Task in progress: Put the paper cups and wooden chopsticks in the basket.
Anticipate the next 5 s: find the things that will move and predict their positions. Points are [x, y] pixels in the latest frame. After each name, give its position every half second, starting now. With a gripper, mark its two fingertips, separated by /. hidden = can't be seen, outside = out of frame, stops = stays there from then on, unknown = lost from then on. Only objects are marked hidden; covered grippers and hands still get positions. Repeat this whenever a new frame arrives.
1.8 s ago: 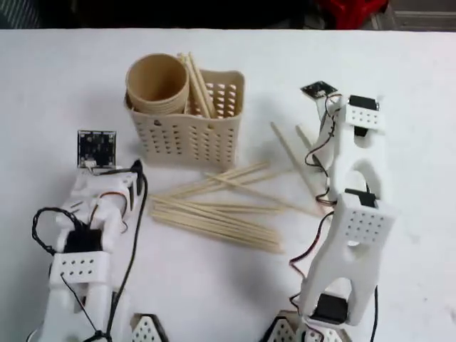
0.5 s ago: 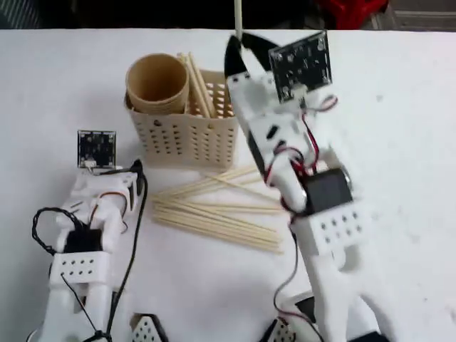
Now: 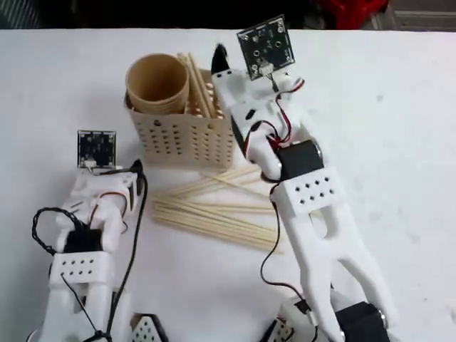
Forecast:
wooden chopstick: [301, 172] [301, 172] [301, 172] [301, 172] [308, 170] [312, 170] [305, 155] [242, 80] [204, 56] [216, 100] [216, 100]
left gripper: [133, 165]/[138, 161] [133, 165]/[138, 161] [133, 165]/[138, 161] [133, 165]/[138, 161] [133, 165]/[138, 161] [133, 165]/[138, 161] [133, 165]/[138, 161] [133, 165]/[138, 161] [133, 165]/[138, 161] [133, 165]/[138, 161] [117, 174]/[123, 171]
right gripper: [220, 44]/[251, 38] [312, 108]/[342, 105] [308, 170]/[329, 157] [299, 180]/[318, 170] [306, 175]/[315, 171] [310, 173]/[317, 170] [301, 152]/[308, 150] [232, 65]/[242, 64] [194, 41]/[204, 38] [206, 71]/[232, 61] [304, 202]/[328, 190]

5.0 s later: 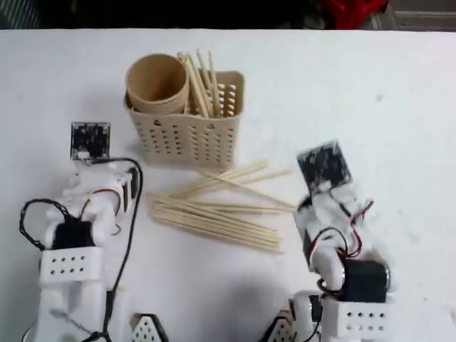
wooden chopstick: [260, 194] [263, 195] [264, 195] [265, 193] [266, 192] [272, 189] [241, 135] [215, 51] [202, 56] [207, 100] [207, 100]
left gripper: [117, 174]/[123, 171] [77, 190]/[84, 188] [81, 210]/[88, 209] [83, 214]/[90, 213] [85, 216]/[92, 215] stops
right gripper: [304, 202]/[328, 190] [313, 228]/[333, 212] [269, 211]/[285, 196] [262, 200]/[273, 188] [264, 196]/[270, 189] [272, 193]/[278, 187] [242, 145]/[251, 139] [199, 28]/[212, 29] [190, 35]/[199, 32] [216, 63]/[244, 51] [229, 164]/[252, 148]

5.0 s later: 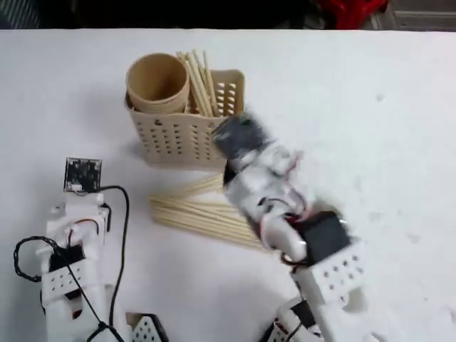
wooden chopstick: [216, 230] [216, 230] [216, 230] [218, 228] [228, 220] [238, 212] [266, 203] [320, 194] [349, 194] [370, 196] [382, 197]
wooden chopstick: [218, 236] [218, 236] [218, 236] [220, 234] [228, 225] [237, 216] [264, 206] [318, 196] [345, 196] [365, 197] [372, 199]
wooden chopstick: [217, 227] [217, 227] [217, 227] [217, 228] [221, 229] [226, 231] stops
wooden chopstick: [217, 224] [217, 224] [217, 224] [218, 225] [223, 226] [228, 228] stops
right gripper: [229, 164]/[252, 148] [208, 242]/[218, 221] [211, 245]/[217, 228] [217, 236]/[221, 225] [227, 227]/[231, 218] [236, 218]/[241, 210] [263, 209]/[268, 202] [316, 199]/[323, 193] [343, 196]/[350, 192] [363, 195]/[371, 192] [373, 196]/[385, 191]

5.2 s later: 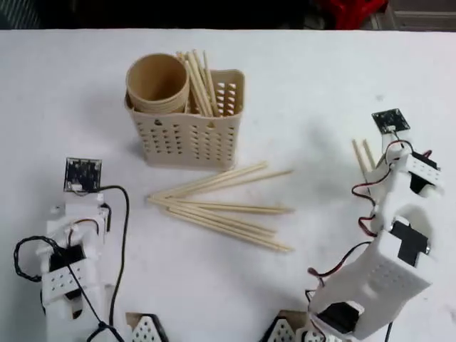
wooden chopstick: [385, 197] [378, 207] [360, 96] [297, 79] [257, 89] [217, 98] stops
wooden chopstick: [372, 199] [367, 202] [367, 202] [367, 202] [367, 202] [367, 202] [367, 202] [367, 202] [367, 202] [374, 196] [347, 106]
right gripper: [375, 196]/[389, 191] [373, 198]/[381, 196] [352, 94]/[363, 93] [301, 72]/[316, 68] [271, 75]/[292, 68] [242, 78]/[269, 68] [300, 135]/[323, 126] [358, 191]/[378, 184] [361, 197]/[373, 193] [370, 193]/[377, 190] [342, 104]/[351, 103]

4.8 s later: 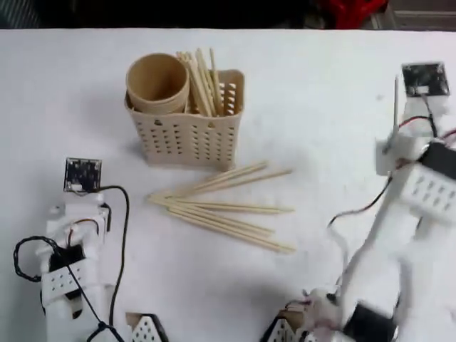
wooden chopstick: [395, 143] [275, 51] [223, 46] [216, 79] [212, 98] stops
wooden chopstick: [228, 232] [228, 232] [228, 232] [228, 232] [227, 231] [226, 231] [226, 228] [229, 222] [232, 215] [220, 165] [203, 87]
wooden chopstick: [231, 229] [231, 229] [231, 229] [231, 229] [230, 229] [229, 229] [229, 226] [232, 219] [234, 213] [221, 164] [205, 86]
wooden chopstick: [213, 215] [213, 215] [213, 215] [213, 215] [213, 215] [213, 215] [214, 216] [216, 219] [217, 223] stops
wooden chopstick: [214, 219] [214, 219] [214, 219] [214, 219] [214, 219] [214, 219] [217, 221] [223, 226] [230, 231] stops
right gripper: [391, 141]/[399, 140] [269, 48]/[279, 47] [217, 38]/[227, 37] [226, 105]/[244, 95] [229, 164]/[250, 148] [223, 209]/[236, 193] [221, 234]/[228, 218] [225, 226]/[232, 214] [229, 219]/[235, 210] [218, 170]/[225, 164] [194, 86]/[206, 80]

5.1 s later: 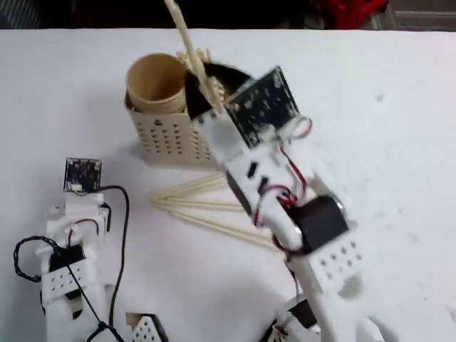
wooden chopstick: [199, 71] [217, 53] [207, 74] [202, 129] stops
wooden chopstick: [202, 70] [218, 52] [213, 65] [219, 98] stops
wooden chopstick: [218, 224] [218, 224] [218, 224] [218, 224] [218, 224] [218, 224] [216, 227] [220, 216] [219, 158] [201, 44] [197, 41]
wooden chopstick: [232, 233] [232, 233] [232, 233] [232, 233] [231, 234] [230, 235] [230, 236] [215, 236] stops
right gripper: [189, 68]/[202, 63] [206, 41]/[217, 36] [211, 64]/[233, 54] [228, 129]/[253, 116] [222, 181]/[238, 167] [216, 234]/[223, 218] [216, 232]/[219, 224] [220, 220]/[224, 213] [213, 155]/[220, 151] [191, 29]/[202, 30] [186, 24]/[197, 24]

